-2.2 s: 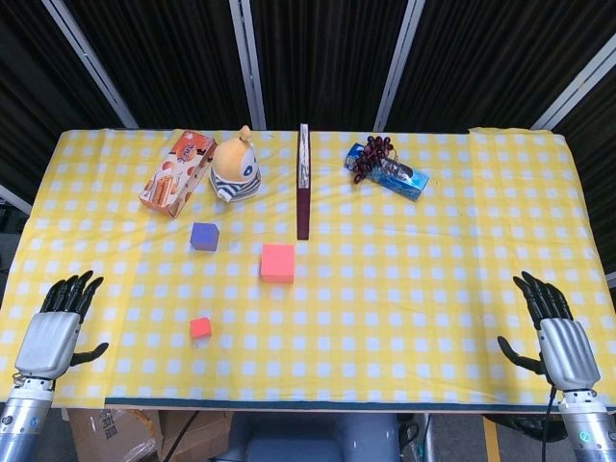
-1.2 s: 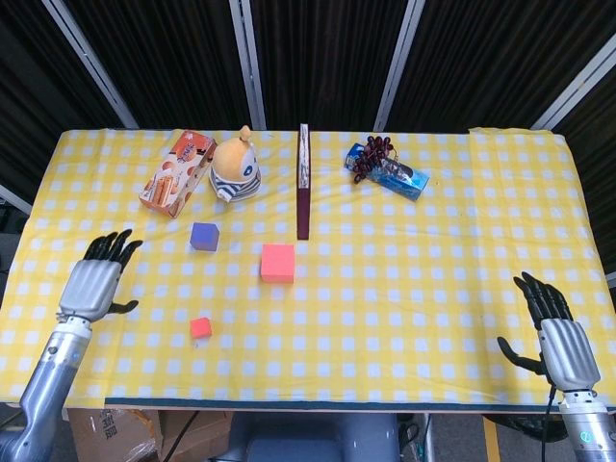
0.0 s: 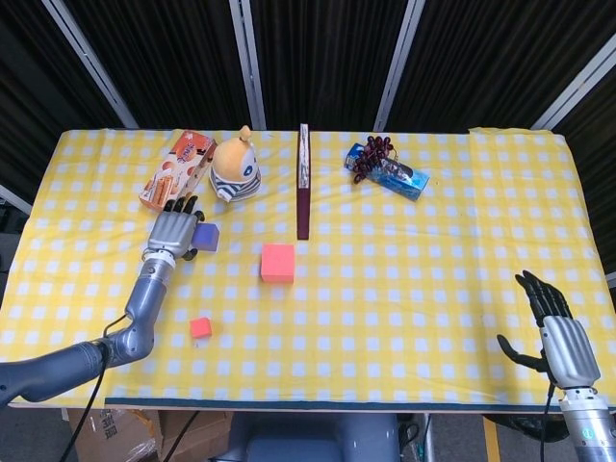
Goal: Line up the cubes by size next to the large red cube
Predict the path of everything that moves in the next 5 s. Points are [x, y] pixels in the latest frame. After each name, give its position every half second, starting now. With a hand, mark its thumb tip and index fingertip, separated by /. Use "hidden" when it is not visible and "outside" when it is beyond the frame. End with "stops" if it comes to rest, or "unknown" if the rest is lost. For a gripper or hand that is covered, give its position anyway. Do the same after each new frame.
purple cube: [204, 237] [210, 243] [225, 254] [231, 263] [241, 262] [246, 263] stops
left robot hand: [195, 251]/[202, 218] [206, 255]/[211, 225] [221, 265]/[226, 236] [228, 275]/[233, 245] [237, 274]/[240, 245] [242, 275]/[245, 246] [245, 275]/[248, 246] [244, 278]/[246, 247] [239, 280]/[243, 242] [210, 298]/[215, 259] [179, 324]/[185, 290]

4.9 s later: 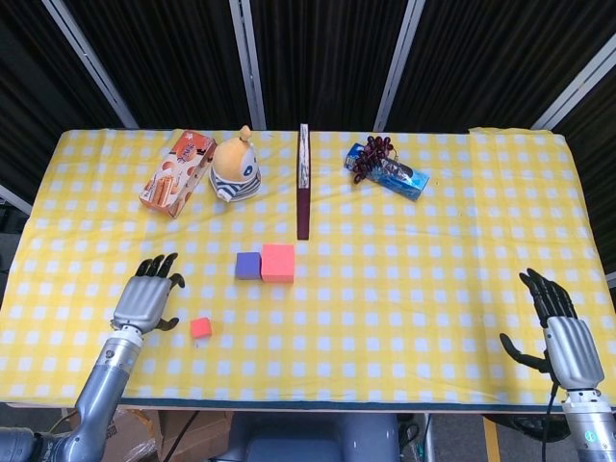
small red cube: [200, 327] [200, 327] [201, 327] [202, 318] [201, 292] [215, 272] [222, 267] [229, 267] stops
left robot hand: [177, 320]/[183, 285] [186, 338]/[191, 306] [195, 341]/[199, 312] [200, 329]/[203, 307] [199, 302]/[202, 280] [213, 281]/[217, 260] [220, 276]/[224, 255] [227, 278]/[231, 255] [219, 283]/[223, 258] [200, 287]/[207, 266] [196, 295]/[203, 274]

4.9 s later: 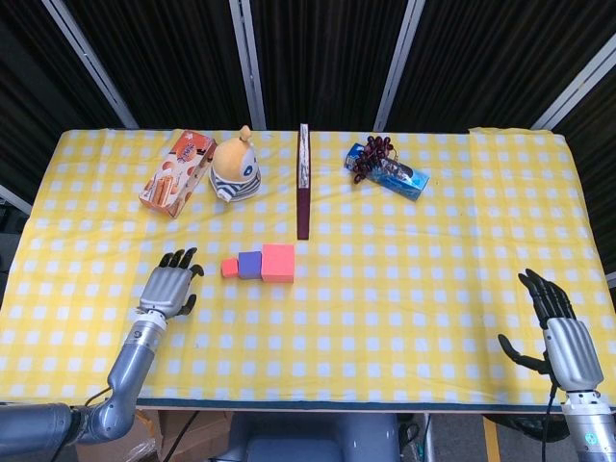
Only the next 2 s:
left robot hand: [194, 295]/[202, 274] [203, 291]/[210, 269] [216, 287]/[222, 266] stops

